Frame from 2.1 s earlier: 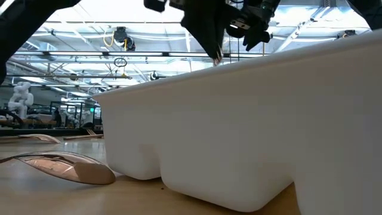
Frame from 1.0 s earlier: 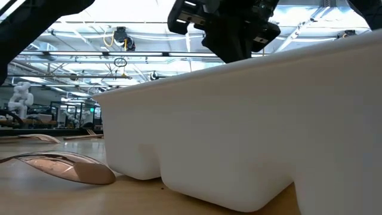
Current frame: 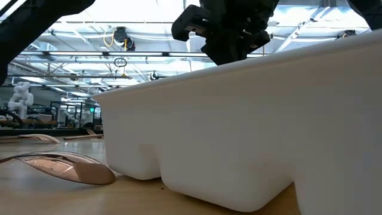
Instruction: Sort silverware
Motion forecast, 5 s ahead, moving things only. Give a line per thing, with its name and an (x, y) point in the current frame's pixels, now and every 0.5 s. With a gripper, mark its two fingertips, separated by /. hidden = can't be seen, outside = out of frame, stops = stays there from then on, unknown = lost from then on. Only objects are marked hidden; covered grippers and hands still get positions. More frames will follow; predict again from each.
robot's left gripper: (239, 83)/(236, 82) (235, 83)/(228, 82) (238, 85)/(229, 86) (186, 95)/(184, 90) (204, 86)/(201, 80) (204, 17)/(201, 12) (196, 10)/(194, 4) outside outside (177, 23)/(179, 17) (164, 54)/(168, 49)
robot's right gripper: (243, 44)/(245, 49) (243, 44)/(245, 49) (243, 44)/(246, 49) (245, 44)/(247, 49) (246, 44)/(248, 49) outside outside outside/(281, 1) outside outside (310, 8)/(302, 17)

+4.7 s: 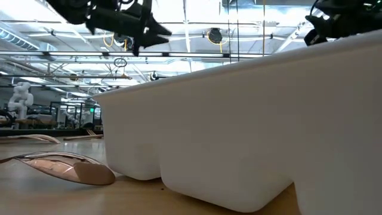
robot's left gripper: (169, 40)/(172, 34) (166, 54)/(171, 48) (168, 52)/(173, 46) (170, 52)/(174, 45) (171, 50)/(174, 44) (170, 52)/(174, 46) (171, 59)/(175, 53) (175, 91)/(178, 85) (185, 83)/(183, 80) (174, 76)/(165, 72) (183, 112)/(170, 114)
robot's right gripper: (312, 5)/(305, 15) (314, 6)/(305, 15) outside/(300, 11) outside (205, 0)/(204, 9) outside outside outside outside/(296, 4) outside/(297, 9) (306, 4)/(298, 16)

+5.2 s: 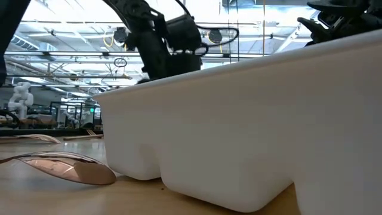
copper fork: hidden hidden hidden hidden (167, 67) (154, 63) (147, 62) (150, 65) (156, 64) (165, 66) (170, 72)
robot's left gripper: (190, 124)/(179, 128) (184, 134)/(173, 139) (179, 139)/(173, 143) (156, 139)/(156, 139) (150, 78)/(150, 78) (140, 68)/(140, 68) (137, 69)/(137, 69) (128, 73)/(128, 73) (134, 74)/(133, 74) (146, 76)/(146, 76) (150, 81)/(149, 81)
robot's right gripper: (306, 4)/(298, 17) (309, 6)/(300, 19) (308, 9)/(300, 22) (308, 9)/(300, 22) (296, 30)/(291, 42) (267, 41)/(265, 49) (213, 71)/(216, 79) (183, 53)/(186, 60) (174, 58)/(178, 62) (174, 65)/(178, 68) (186, 79)/(186, 80)

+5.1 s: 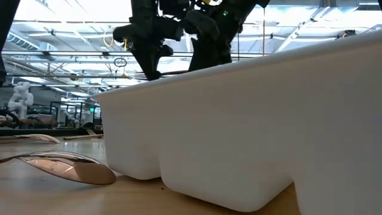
robot's left gripper: (153, 81)/(152, 81) (156, 78)/(154, 78) (148, 78)/(145, 78) (152, 77)/(149, 78) (175, 45)/(175, 46) (164, 12)/(165, 11) (164, 7)/(165, 6) (161, 17)/(161, 14) (180, 17)/(179, 11) outside (191, 1)/outside
robot's right gripper: (187, 80)/(187, 80) (181, 80)/(181, 80) (181, 80)/(181, 80) (184, 103)/(184, 103) (184, 87)/(184, 87) (238, 14)/(238, 14) outside outside outside outside outside

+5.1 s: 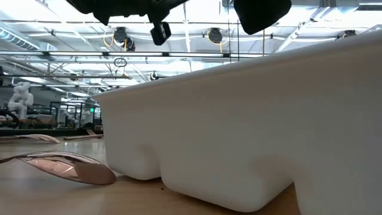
copper knife: hidden hidden hidden hidden hidden hidden hidden (162, 39) (226, 58) hidden hidden
robot's left gripper: outside outside (198, 11)/outside outside outside outside outside (203, 15)/(203, 15) (247, 42)/(247, 42) (257, 85)/(256, 84) (253, 88)/(250, 76)

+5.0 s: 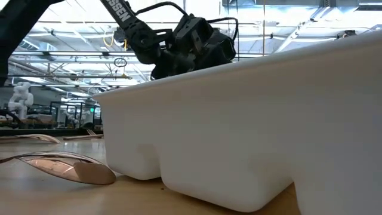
copper utensil: (90, 137) (90, 137) (90, 137) (90, 137) (90, 137) (90, 137) (90, 137) (90, 137) (90, 137) (90, 137) (104, 136)
robot's left gripper: (253, 88)/(250, 76) (202, 34)/(200, 28) (144, 104)/(148, 102) (124, 120)/(127, 121) (124, 121)/(128, 122) (124, 123)/(128, 124) (114, 128)/(118, 129) (111, 133)/(116, 134) (116, 131)/(120, 133) (111, 134)/(116, 136) (106, 143)/(108, 144)

